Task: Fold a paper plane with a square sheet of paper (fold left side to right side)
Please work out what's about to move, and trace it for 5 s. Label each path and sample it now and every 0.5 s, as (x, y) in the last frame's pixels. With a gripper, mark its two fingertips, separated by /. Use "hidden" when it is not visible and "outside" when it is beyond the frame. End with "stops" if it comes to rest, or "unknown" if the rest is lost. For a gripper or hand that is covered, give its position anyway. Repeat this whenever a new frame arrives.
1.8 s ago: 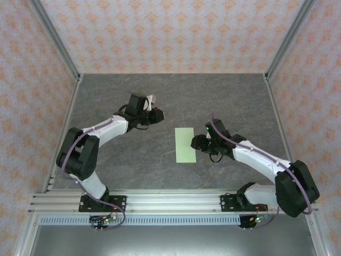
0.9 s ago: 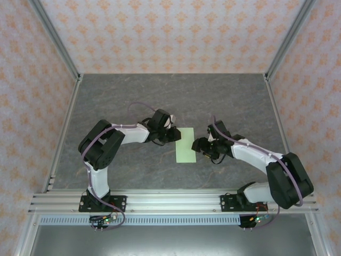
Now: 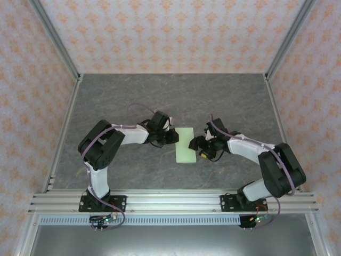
robot's left gripper: (177, 140)/(178, 140) (177, 140)/(178, 140) (169, 134)/(176, 134) (175, 154)/(185, 161) (187, 155)/(198, 164) (188, 152)/(198, 161) (187, 155)/(190, 157) (187, 155)/(188, 156) (186, 155)/(186, 155) (183, 153)/(183, 153) (179, 150)/(180, 150)
robot's right gripper: (190, 148)/(199, 154) (189, 148)/(194, 152) (186, 141)/(191, 145) (184, 137)/(188, 140) (185, 138)/(189, 141) (185, 139)/(189, 142) (185, 138)/(189, 141) (186, 137)/(190, 141) (192, 121)/(204, 128) (200, 152)/(202, 153) (194, 160)/(195, 160)

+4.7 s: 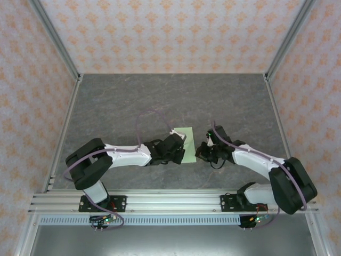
robot's right gripper: (196, 155)/(197, 156) (194, 159)/(194, 159) (194, 159)/(194, 159) (194, 159)/(194, 160) (194, 159)/(194, 160) (194, 159)/(194, 160) (194, 159)/(194, 160) (194, 151)/(195, 152) (185, 141)/(186, 141) (184, 145)/(184, 145) (185, 146)/(185, 146)

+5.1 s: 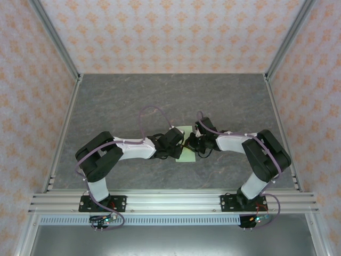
robot's left gripper: (178, 149)/(178, 149) (177, 149)/(179, 150) (178, 145)/(182, 146) (181, 157)/(184, 158) (181, 158)/(183, 158) (177, 161)/(178, 161) (175, 158)/(176, 159) stops
robot's right gripper: (185, 146)/(186, 147) (186, 147)/(186, 147) (186, 147)/(186, 147) (186, 147)/(186, 147) (186, 147)/(186, 147) (186, 147)/(186, 148) (186, 147)/(186, 148) (186, 148)/(186, 148) (184, 149)/(184, 149) (182, 152)/(182, 152) (182, 153)/(182, 153)

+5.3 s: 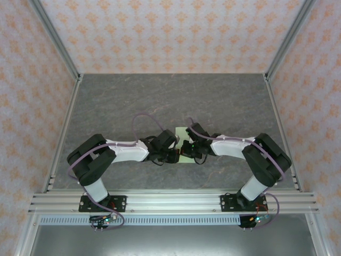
robot's left gripper: (177, 159)/(178, 159) (178, 158)/(178, 158) (178, 158)/(179, 158) (178, 158)/(179, 158) (178, 158)/(178, 158) (179, 157)/(179, 157) (186, 154)/(186, 154) (184, 156)/(184, 156) (176, 160)/(176, 160) (166, 156)/(171, 156) (175, 145)/(182, 145)
robot's right gripper: (183, 153)/(183, 153) (185, 152)/(186, 152) (190, 149)/(190, 149) (199, 143)/(199, 143) (191, 141)/(191, 141) (190, 147)/(190, 147) (190, 147)/(190, 147) (189, 147)/(190, 147) (189, 148)/(190, 148) (190, 140)/(196, 142) (195, 145)/(204, 148)

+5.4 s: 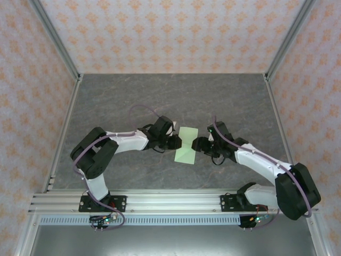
light green paper: (186, 145) (187, 145) (187, 143) (192, 124) (181, 108) (176, 107) (174, 109) (168, 124) (172, 132) (174, 138) (176, 144)
robot's left gripper: (179, 145)/(181, 145) (178, 143)/(179, 143) (175, 143)/(177, 142) (153, 128)/(166, 124) (159, 112)/(163, 110) (170, 114)/(172, 115) (171, 114)/(171, 114) (164, 130)/(164, 130) (166, 139)/(166, 139) (174, 147)/(174, 147) (181, 152)/(185, 153)
robot's right gripper: (194, 146)/(204, 150) (187, 145)/(196, 150) (185, 145)/(187, 146) (193, 125)/(193, 125) (185, 107)/(185, 107) (176, 111)/(176, 111) (177, 111)/(177, 111) (214, 120)/(225, 121) (247, 129)/(264, 134) (249, 131)/(267, 136) (246, 132)/(266, 138)

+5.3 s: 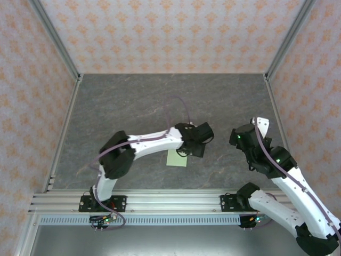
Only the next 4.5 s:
robot's left gripper: (185, 148)/(198, 151) (158, 142)/(170, 139) (164, 144)/(173, 141) (166, 149)/(174, 145) (168, 151)/(176, 148) (165, 153)/(174, 150) (169, 154)/(176, 153) (171, 154)/(174, 153) (172, 152)/(172, 152) (173, 151)/(173, 151)
robot's right gripper: (238, 132)/(259, 138) (194, 136)/(205, 139) (179, 134)/(186, 136) (181, 135)/(186, 137) (182, 136)/(187, 137) (182, 136)/(187, 137) (182, 136)/(186, 137) (181, 136)/(186, 137) (185, 136)/(197, 136) (179, 166)/(192, 158)

